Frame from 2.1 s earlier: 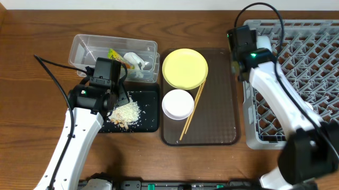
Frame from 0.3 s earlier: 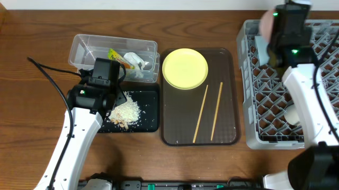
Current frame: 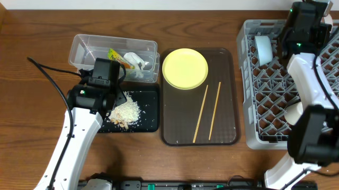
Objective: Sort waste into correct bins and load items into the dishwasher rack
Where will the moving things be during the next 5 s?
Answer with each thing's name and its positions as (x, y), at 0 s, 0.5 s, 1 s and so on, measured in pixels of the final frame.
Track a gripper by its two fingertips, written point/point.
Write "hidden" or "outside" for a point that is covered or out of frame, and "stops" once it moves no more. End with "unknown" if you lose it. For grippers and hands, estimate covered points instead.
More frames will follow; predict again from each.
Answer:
pale pink bowl: (319, 26) (310, 39) (292, 40) hidden (284, 49) (284, 49) (284, 49) hidden (284, 49) hidden (284, 49)
yellow plate: (185, 69) (185, 69) (185, 69) (185, 69) (185, 69) (186, 69) (205, 61) (268, 48) (295, 74) (283, 79) (281, 83)
robot's right gripper: (329, 28)/(329, 28) (320, 44)/(320, 44) (288, 54)/(292, 54) (250, 46)/(265, 46) (207, 69)/(219, 69) (205, 76)/(205, 76) (226, 58)/(226, 58) (313, 45)/(313, 45) (317, 72)/(317, 72) (285, 62)/(300, 63) (230, 76)/(244, 76)

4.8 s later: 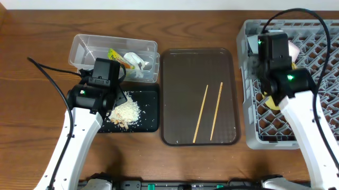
wooden chopstick: (216, 111) (216, 111) (218, 112) (228, 96) (247, 84) (264, 91) (259, 101) (257, 105) stops
wooden chopstick: (200, 114) (200, 114) (200, 114) (200, 114) (200, 114) (200, 114) (200, 114) (200, 114) (202, 111) (248, 79) (260, 83)
robot's right gripper: (255, 61)/(272, 62) (216, 100)/(228, 101) (216, 114)/(222, 115) (222, 114)/(222, 114) (256, 82)/(256, 82) (260, 88)/(267, 88) (235, 78)/(247, 78) (200, 107)/(211, 107) (201, 112)/(201, 112) (247, 70)/(247, 70) (266, 80)/(270, 80)

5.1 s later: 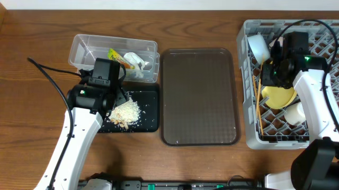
robot's left gripper: (97, 103)/(118, 93) (100, 89)/(123, 84) (100, 97)/(125, 94) (92, 111)/(121, 110) (92, 111)/(122, 110) (92, 111)/(122, 110) (92, 111)/(122, 110) (92, 111)/(122, 110) (92, 111)/(122, 110) (89, 115)/(118, 113) (92, 109)/(118, 106)
robot's right gripper: (264, 78)/(271, 79) (260, 63)/(272, 64) (254, 87)/(266, 89) (255, 103)/(284, 106) (257, 107)/(286, 111) (259, 102)/(289, 104) (259, 105)/(290, 105) (251, 108)/(279, 108) stops

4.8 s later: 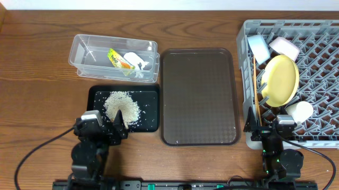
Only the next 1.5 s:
robot's left gripper: (93, 114)/(120, 111) (94, 108)/(121, 107) stops

